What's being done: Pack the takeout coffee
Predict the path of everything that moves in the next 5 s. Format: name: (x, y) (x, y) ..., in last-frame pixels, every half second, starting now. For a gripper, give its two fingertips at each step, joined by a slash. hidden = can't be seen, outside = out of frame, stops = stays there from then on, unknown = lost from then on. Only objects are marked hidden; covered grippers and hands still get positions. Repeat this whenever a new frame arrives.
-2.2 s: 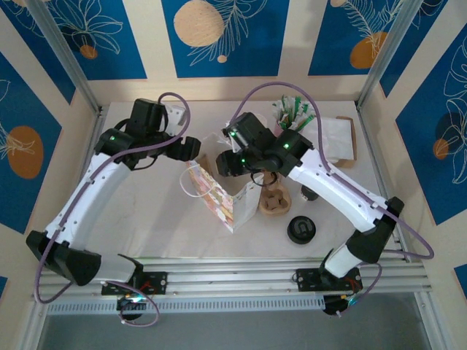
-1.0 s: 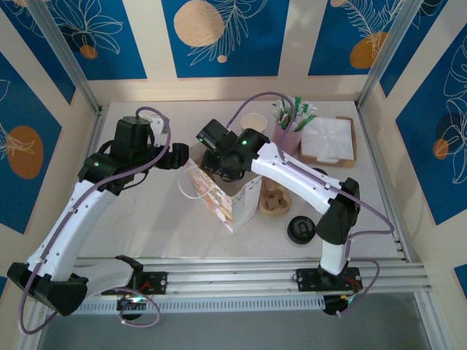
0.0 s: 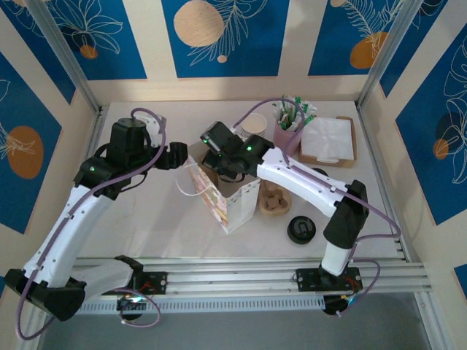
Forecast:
brown pulp cup carrier: (210, 171) (211, 165) (212, 161) (213, 151) (211, 141) (210, 139) (211, 138) (213, 136) (213, 133) (215, 131) (227, 133)
robot's left gripper: (160, 146)/(183, 148) (160, 146)/(183, 148) (160, 144)/(187, 150) (161, 130)/(188, 149) (190, 133)/(212, 161) (196, 126)/(221, 150) (202, 128)/(221, 144) (206, 130)/(220, 142) (206, 128)/(218, 137) (203, 119)/(216, 126) (209, 119)/(220, 126)
robot's right gripper: (214, 162)/(215, 163) (219, 155)/(220, 155) (221, 153)/(222, 153) (227, 139)/(228, 139) (227, 128)/(227, 128) (223, 130)/(223, 130) (225, 129)/(225, 129) (224, 127)/(224, 128) (218, 119)/(228, 128) (248, 119)/(263, 114) (249, 147)/(263, 127)

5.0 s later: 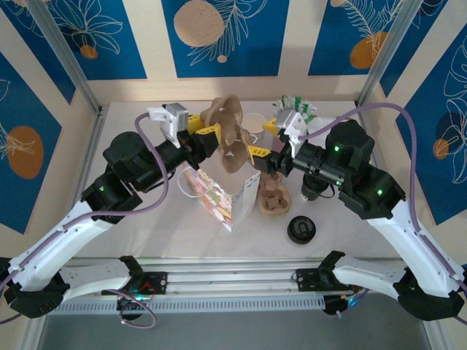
brown pulp cup carrier: (227, 133) (229, 135) (229, 134) (227, 133) (225, 131) (227, 129) (227, 134) (226, 137) (223, 139) (219, 141) (218, 142)
robot's left gripper: (209, 119)/(220, 126) (213, 122)/(222, 129) (212, 120)/(222, 127) (212, 119)/(221, 126) (210, 118)/(220, 124) (191, 112)/(218, 127) (150, 109)/(172, 112) (178, 126)/(193, 129) (183, 133)/(198, 136) (185, 138)/(199, 141) (186, 143)/(199, 146)
robot's right gripper: (249, 147)/(262, 127) (233, 153)/(244, 134) (228, 146)/(240, 129) (227, 142)/(239, 128) (225, 140)/(233, 130) (228, 135)/(235, 128) (229, 137)/(236, 132) (216, 144)/(223, 140) (210, 147)/(216, 143) (214, 147)/(221, 143) (217, 141)/(223, 137)

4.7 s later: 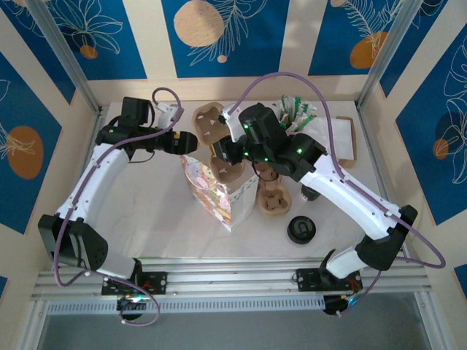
brown pulp cup carrier: (218, 142) (217, 142) (216, 141) (220, 151) (221, 157) (222, 161) (221, 165) (220, 168) stops
robot's left gripper: (185, 140)/(199, 143) (186, 143)/(199, 146) (185, 143)/(199, 146) (182, 144)/(197, 147) (180, 144)/(195, 147) (174, 140)/(192, 145) (168, 138)/(188, 143) (160, 133)/(184, 139) (162, 134)/(185, 140) (173, 140)/(187, 143) (176, 145)/(188, 147)
robot's right gripper: (216, 145)/(222, 141) (218, 138)/(225, 135) (214, 145)/(220, 141) (217, 153)/(223, 149) (219, 160)/(224, 156) (221, 165)/(226, 161) (220, 168)/(225, 164) stops

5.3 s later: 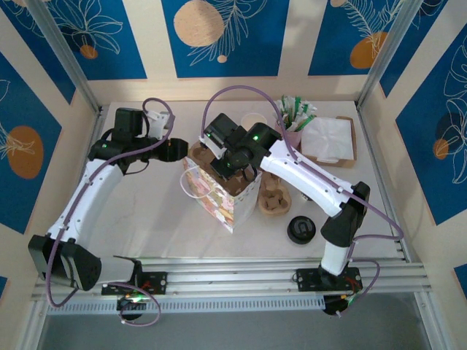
brown pulp cup carrier: (220, 169) (221, 169) (221, 169) (221, 170) (221, 171) (222, 173) (225, 175) (225, 178) (224, 179) (224, 184) hidden
robot's left gripper: (177, 146)/(188, 148) (176, 145)/(188, 147) (178, 146)/(189, 149) (179, 150)/(189, 152) (176, 148)/(186, 149) (176, 147)/(187, 148) (176, 147)/(188, 148) (177, 147)/(189, 148) (172, 144)/(186, 144) (150, 136)/(171, 136) (148, 144)/(170, 145)
robot's right gripper: (220, 170)/(225, 165) (220, 170)/(225, 165) (220, 170)/(225, 165) (220, 170)/(225, 166) (220, 171)/(225, 166) (219, 175)/(223, 170) (223, 177)/(227, 172) (222, 180)/(226, 176) (222, 183)/(226, 179) (222, 189)/(226, 185) (222, 192)/(226, 187)

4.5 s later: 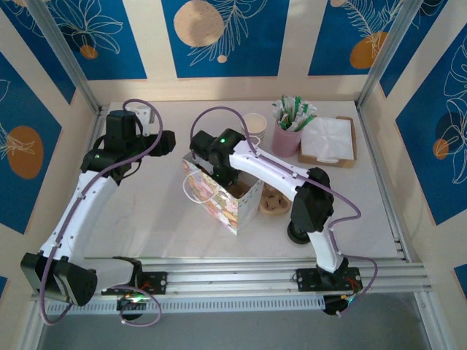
patterned paper bag: (225, 184) (222, 180) (219, 176) (214, 173) stops
robot's left gripper: (150, 136)/(171, 136) (148, 144)/(170, 145) (142, 139)/(164, 137) (139, 140)/(161, 139) (138, 144)/(161, 142) (139, 145)/(162, 145) (142, 153)/(164, 153) stops
robot's right gripper: (222, 189)/(226, 185) (222, 191)/(226, 187) (222, 196)/(227, 192) (210, 187)/(221, 181) (203, 174)/(217, 166) (208, 153)/(222, 146) (237, 144)/(250, 138) (305, 138)/(322, 141) (314, 160)/(332, 169) (307, 171)/(326, 182) (306, 171)/(325, 182)

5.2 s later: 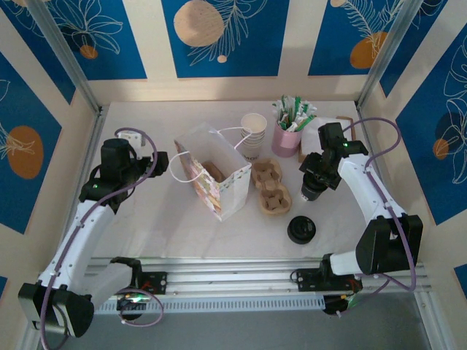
patterned paper bag: (214, 172) (214, 172) (214, 172) (214, 172) (214, 172) (214, 172) (214, 172) (214, 172) (215, 173) (218, 178) (223, 183)
brown pulp cup carrier: (217, 182) (217, 182) (217, 182) (217, 182) (217, 182) (217, 182) (217, 182) (217, 182) (218, 183) (221, 187) (225, 191)
black lidded coffee cup: (314, 185) (314, 185) (312, 185) (311, 184) (302, 177) (282, 159) (262, 141) (222, 143) (213, 155) (218, 169) (223, 175)
robot's left gripper: (139, 156)/(163, 155) (140, 156)/(163, 155) (140, 156)/(163, 155) (140, 156)/(163, 155) (140, 156)/(163, 155) (140, 156)/(163, 155) (135, 157)/(159, 155) (141, 142)/(160, 135) (166, 139)/(181, 133) (185, 147)/(199, 143) (183, 155)/(199, 152)
robot's right gripper: (307, 171)/(326, 182) (309, 170)/(328, 181) (308, 171)/(328, 181) (305, 169)/(325, 179) (305, 172)/(324, 181) (306, 169)/(324, 176) (268, 141)/(288, 136) (217, 146)/(234, 133) (207, 157)/(222, 145) (208, 168)/(222, 156) (215, 175)/(228, 163)

